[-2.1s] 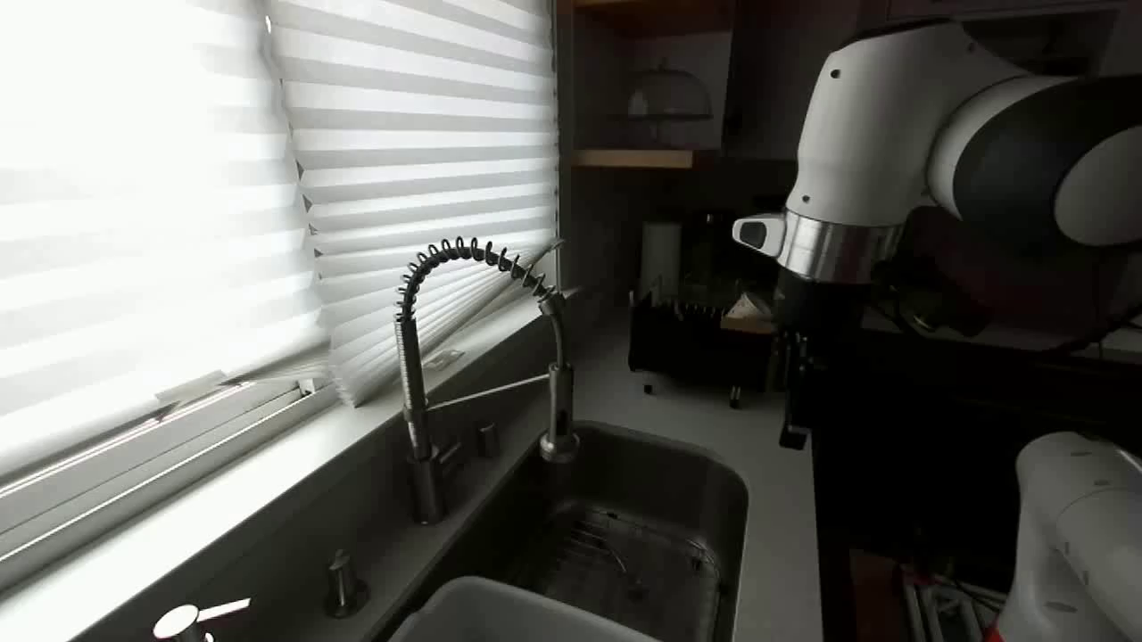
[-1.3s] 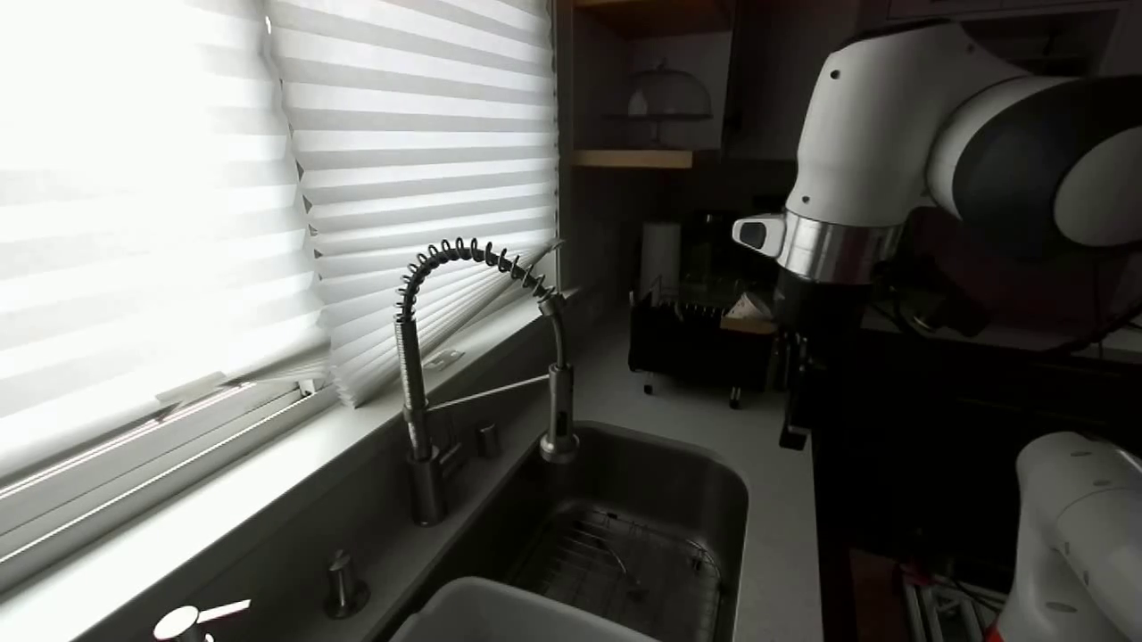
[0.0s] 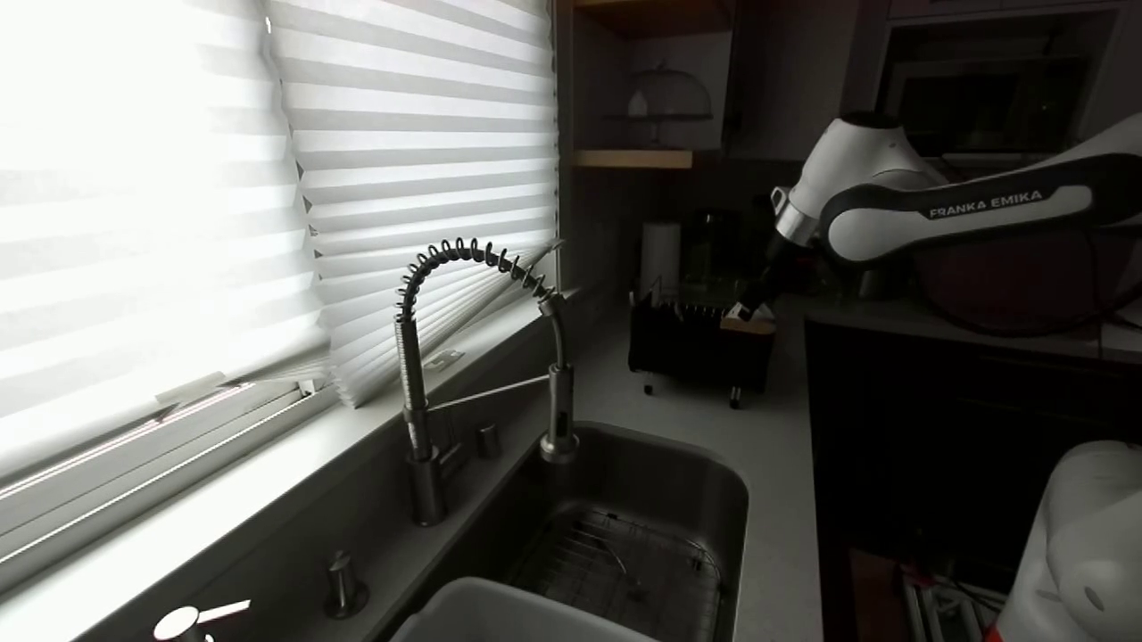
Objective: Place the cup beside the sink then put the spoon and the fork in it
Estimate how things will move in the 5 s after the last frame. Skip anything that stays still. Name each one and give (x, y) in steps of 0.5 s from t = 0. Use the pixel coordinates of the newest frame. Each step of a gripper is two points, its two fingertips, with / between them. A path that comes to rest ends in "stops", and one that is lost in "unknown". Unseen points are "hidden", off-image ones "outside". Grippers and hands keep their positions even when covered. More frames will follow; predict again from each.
patterned paper cup: (744, 319) (744, 319) (744, 319) (744, 319) (744, 319) (744, 319) (744, 320) (743, 308) (742, 279) (734, 260) (717, 271)
gripper: (767, 298)/(743, 319) (771, 297)/(747, 317) (795, 293)/(763, 305) (796, 294)/(761, 293) (780, 294)/(747, 290) (764, 303)/(732, 298) (745, 310)/(728, 307) (737, 301)/(736, 301) (744, 275)/(743, 275) (728, 232)/(726, 232) (717, 251)/(716, 251)

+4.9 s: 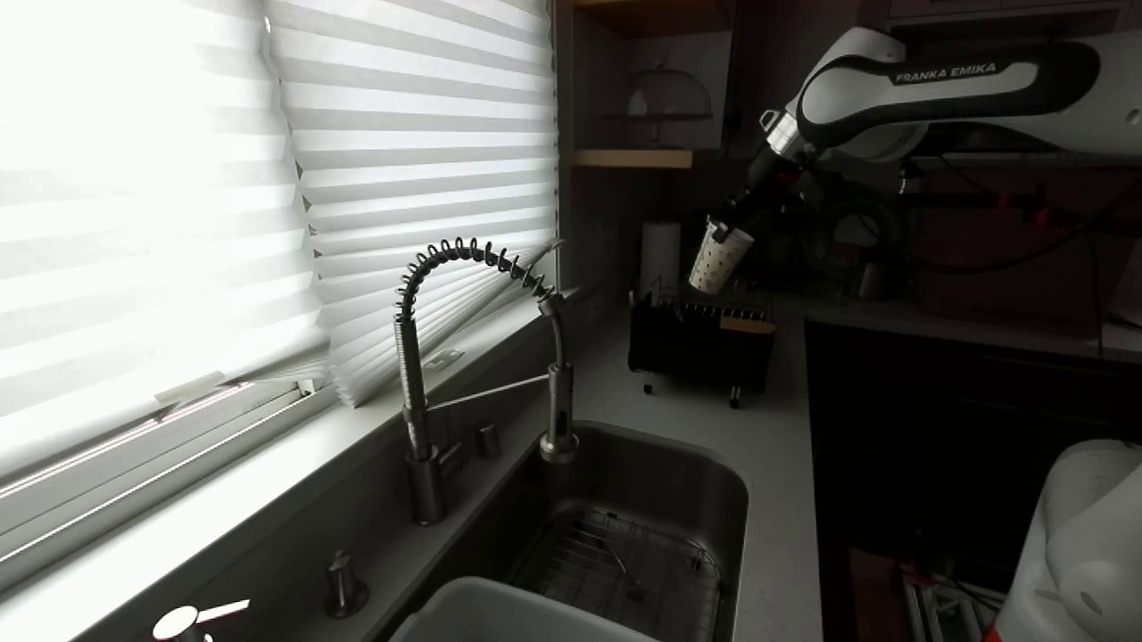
patterned paper cup: (719, 259) (710, 306) (701, 354) (699, 378) (702, 386) stops
gripper: (718, 242)/(717, 242) (704, 299)/(703, 300) (690, 352)/(690, 353) (696, 379)/(696, 381) (701, 382)/(696, 390) (714, 332)/(697, 351) (734, 288)/(702, 297) (728, 289)/(691, 293) (728, 298)/(689, 299) (712, 306)/(675, 303) (691, 312)/(672, 309)

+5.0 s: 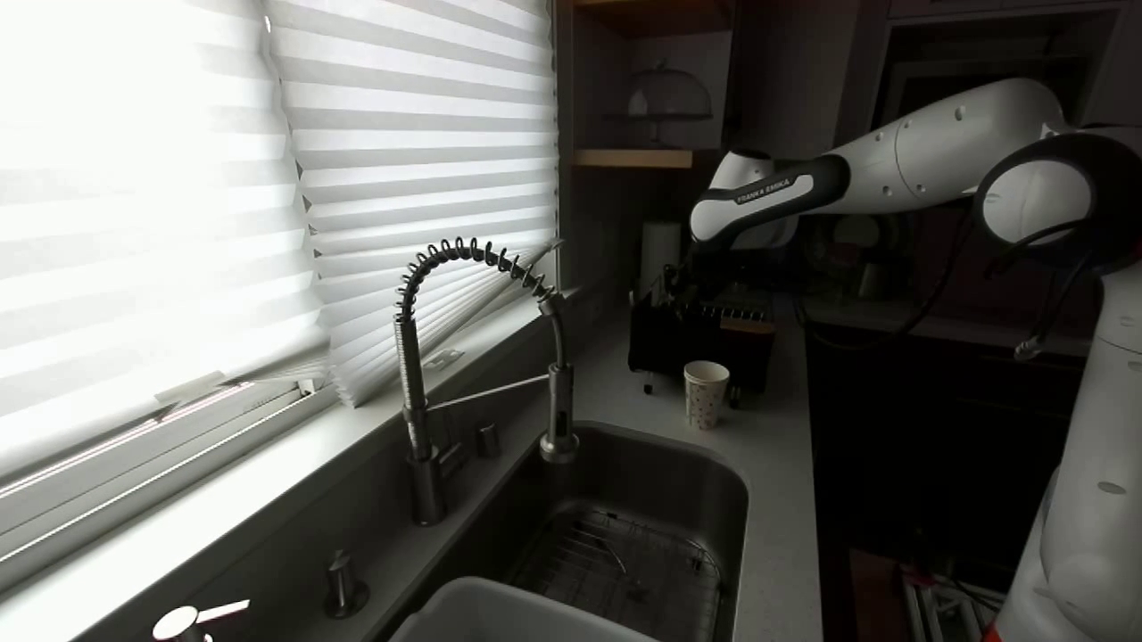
metal spoon: (678, 326) (678, 326) (679, 319) (684, 298) (688, 278) (690, 281) (699, 308) (701, 328) (701, 345) (703, 361) (705, 378)
gripper: (691, 312)/(672, 309) (678, 311)/(676, 310) (678, 307)/(677, 307) (679, 277)/(677, 277) (682, 244)/(680, 244) (679, 246)/(677, 246) (687, 279)/(685, 279) (687, 300)/(685, 300) (689, 316)/(687, 316) (691, 337)/(689, 337) (692, 353)/(690, 353)

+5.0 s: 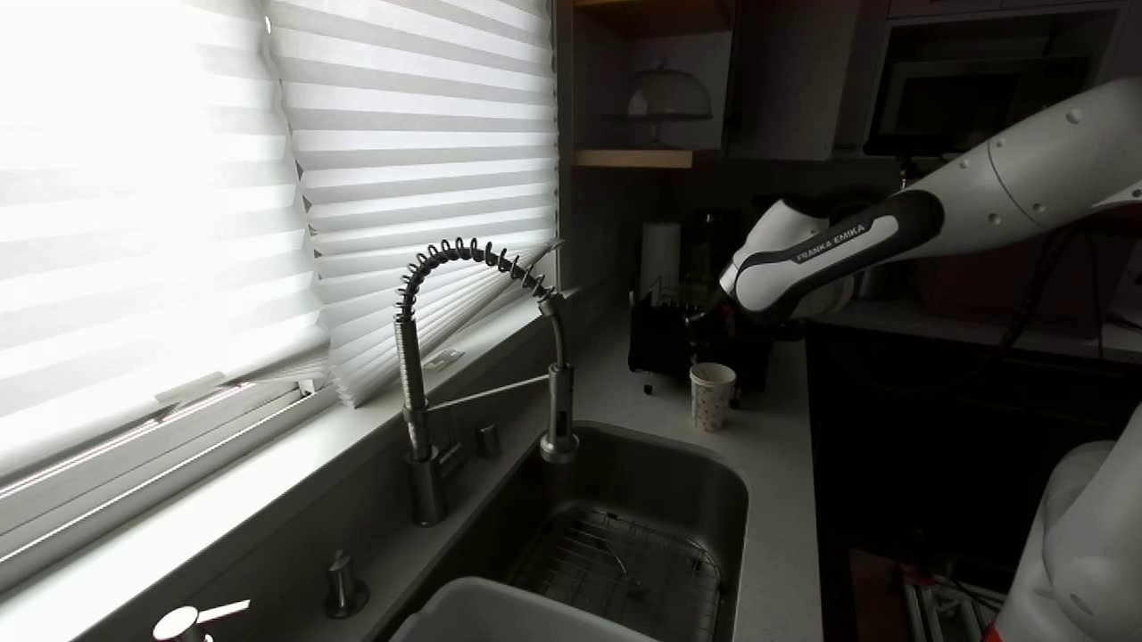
metal fork: (642, 321) (642, 321) (642, 321) (642, 321) (642, 321) (642, 321) (643, 320) (647, 314) (662, 281) (681, 267) (699, 292)
gripper: (692, 353)/(690, 353) (704, 351)/(681, 350) (709, 315)/(673, 309) (689, 282)/(652, 272) (657, 291)/(621, 285) (641, 301)/(611, 299) (631, 301)/(622, 301) (632, 291)/(631, 291) (645, 253)/(644, 253) (667, 226)/(665, 225) (681, 260)/(680, 260)

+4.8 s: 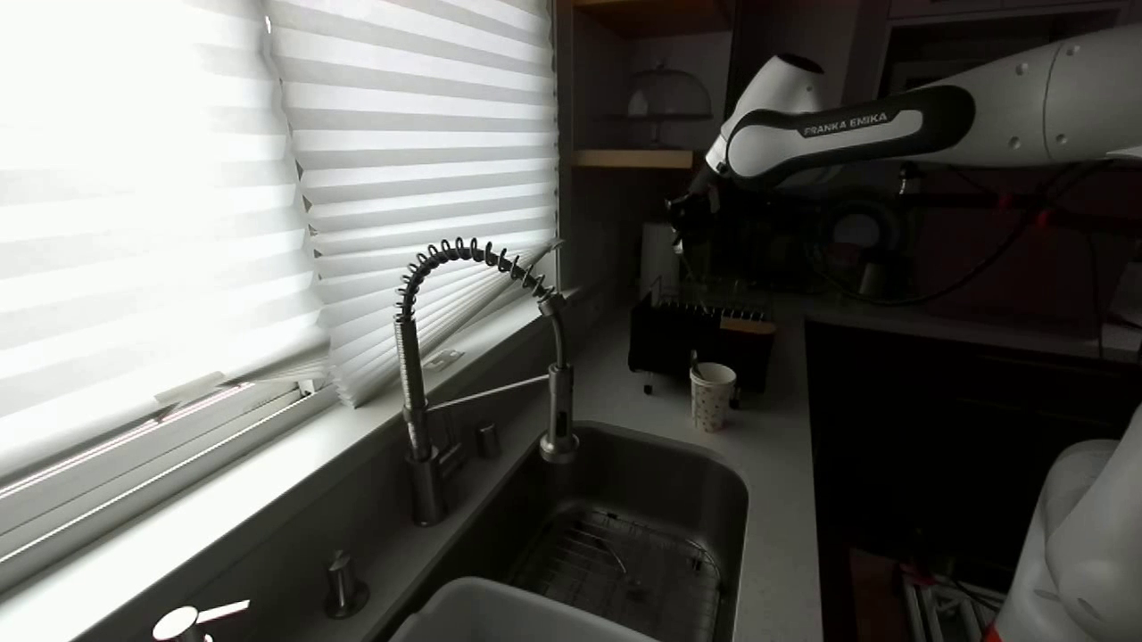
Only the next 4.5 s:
metal fork: (692, 276) (708, 315) (707, 331) (708, 348) (708, 365) (708, 373) stops
gripper: (675, 243)/(674, 243) (691, 287)/(690, 287) (690, 300)/(689, 300) (693, 313)/(692, 313) (692, 330)/(691, 330) (690, 344)/(689, 344) (690, 352)/(687, 353) (699, 352)/(677, 355) (703, 343)/(671, 348) (724, 340)/(693, 347)

